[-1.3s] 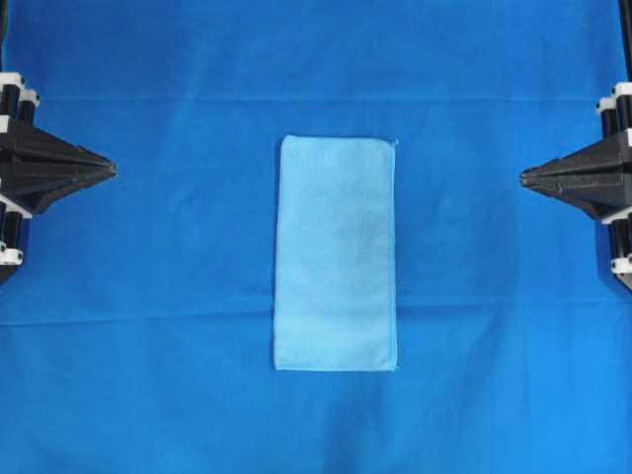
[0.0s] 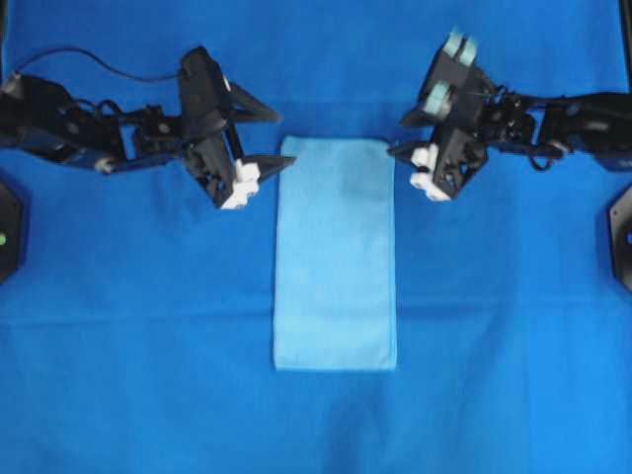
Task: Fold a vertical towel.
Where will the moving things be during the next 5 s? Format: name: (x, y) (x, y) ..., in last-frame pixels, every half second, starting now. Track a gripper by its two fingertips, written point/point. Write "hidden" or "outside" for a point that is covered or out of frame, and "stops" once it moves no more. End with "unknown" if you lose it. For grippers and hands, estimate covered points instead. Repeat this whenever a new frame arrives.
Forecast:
light blue towel: (336, 254) (337, 252) (338, 251) (346, 229) (344, 196) (345, 214) (345, 233) (345, 247) stops
robot's left gripper: (278, 111)/(295, 163) (284, 113)/(302, 157) (293, 147)/(296, 155) (291, 119)/(294, 127) (295, 79)/(299, 87) (289, 98)/(292, 108) (288, 199)/(289, 209) (285, 259)/(285, 268) (296, 277)/(295, 287) (294, 284)/(289, 331) (282, 284)/(274, 333)
robot's right gripper: (384, 159)/(404, 112) (377, 158)/(396, 113) (378, 151)/(384, 134) (383, 121)/(391, 104) (388, 96)/(397, 80) (396, 97)/(404, 79) (398, 187)/(403, 167) (395, 251)/(398, 232) (395, 261)/(397, 242) (402, 319)/(401, 264) (407, 319)/(402, 262)

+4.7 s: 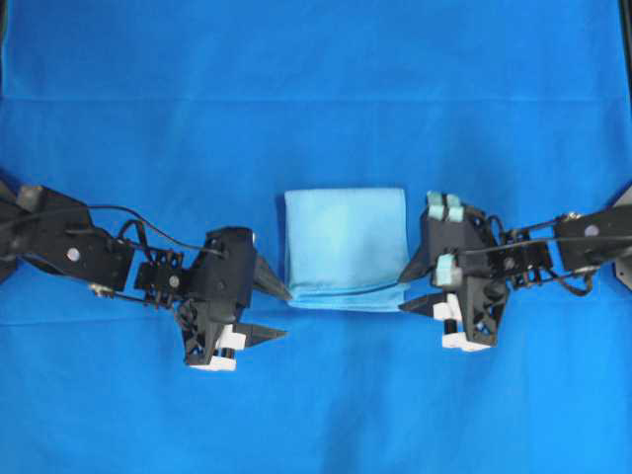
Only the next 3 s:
robot's left gripper: (292, 295)/(285, 339) (267, 265)/(258, 316) (190, 202)/(179, 261) (93, 165)/(86, 222) (81, 175)/(75, 227) stops
robot's right gripper: (402, 324)/(400, 271) (416, 305)/(409, 243) (491, 246)/(482, 174) (560, 234)/(551, 166) (554, 232)/(549, 170) stops

